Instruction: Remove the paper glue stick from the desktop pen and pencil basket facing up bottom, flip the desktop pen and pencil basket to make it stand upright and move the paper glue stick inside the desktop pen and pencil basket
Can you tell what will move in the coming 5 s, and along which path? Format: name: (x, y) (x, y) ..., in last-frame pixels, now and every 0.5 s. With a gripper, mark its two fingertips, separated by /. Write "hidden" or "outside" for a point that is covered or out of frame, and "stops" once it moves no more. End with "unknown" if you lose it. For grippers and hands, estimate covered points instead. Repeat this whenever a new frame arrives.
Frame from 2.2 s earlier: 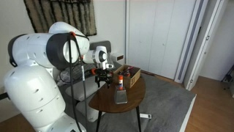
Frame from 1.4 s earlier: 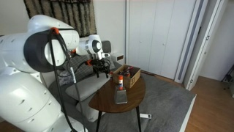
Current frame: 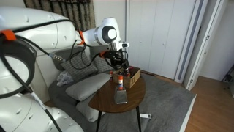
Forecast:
orange and white glue stick: (121, 82) (121, 82) (121, 82) (120, 82) (113, 80) (106, 78) (106, 80) (108, 83) stops
gripper: (126, 73)/(118, 71) (125, 78)/(116, 74) (124, 81)/(117, 78) (122, 82)/(119, 80) (114, 78)/(112, 77) (108, 77)/(105, 77) (108, 80)/(105, 80) (109, 83)/(107, 82) (115, 77)/(108, 76) (119, 74)/(110, 72) (121, 82)/(114, 78)

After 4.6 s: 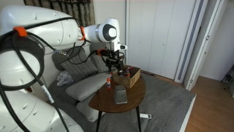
gray mesh pen basket: (121, 95) (121, 95) (121, 95) (121, 95) (121, 95) (121, 94) (123, 91) (126, 90) (127, 93) (122, 95) (117, 97)
gripper: (120, 75)/(111, 73) (122, 84)/(115, 79) (125, 87)/(120, 81) (127, 91)/(121, 84) (126, 94)/(121, 87) (125, 94)/(121, 88) (128, 88)/(123, 83) (128, 86)/(124, 82) (129, 89)/(126, 85) stops

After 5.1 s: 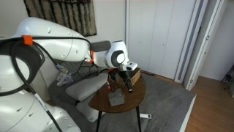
gray mesh pen basket: (116, 98) (116, 98) (116, 98) (113, 99) (113, 100) (113, 100) (113, 100) (113, 101) (112, 103) (111, 104) (112, 101)
gripper: (131, 92)/(127, 86) (128, 98)/(125, 90) (124, 101)/(122, 94) (121, 98)/(120, 95) (122, 92)/(122, 92) (122, 86)/(122, 86) (115, 91)/(114, 87) (115, 94)/(113, 90) (114, 96)/(113, 95) stops

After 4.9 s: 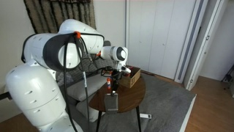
gray mesh pen basket: (111, 103) (116, 95) (120, 88) (122, 90) (122, 92) stops
gripper: (113, 96)/(113, 96) (117, 90)/(117, 90) (121, 83)/(121, 83) (122, 88)/(122, 87) (123, 88)/(122, 85) (117, 80)/(114, 74) (110, 80)/(105, 76) (112, 82)/(107, 78) (112, 81)/(110, 80) (112, 80)/(111, 79) (114, 81)/(110, 79)

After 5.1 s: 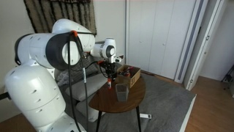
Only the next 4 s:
orange and white glue stick: (109, 84) (109, 84) (110, 84) (114, 73) (118, 75) (120, 80) (119, 92) (123, 95) (124, 95)
gripper: (114, 81)/(109, 79) (112, 82)/(108, 80) (111, 81)/(109, 80) (114, 71)/(112, 70) (122, 69)/(120, 67) (121, 77)/(119, 75) (120, 82)/(117, 79) (122, 80)/(116, 74) (121, 76)/(116, 71)

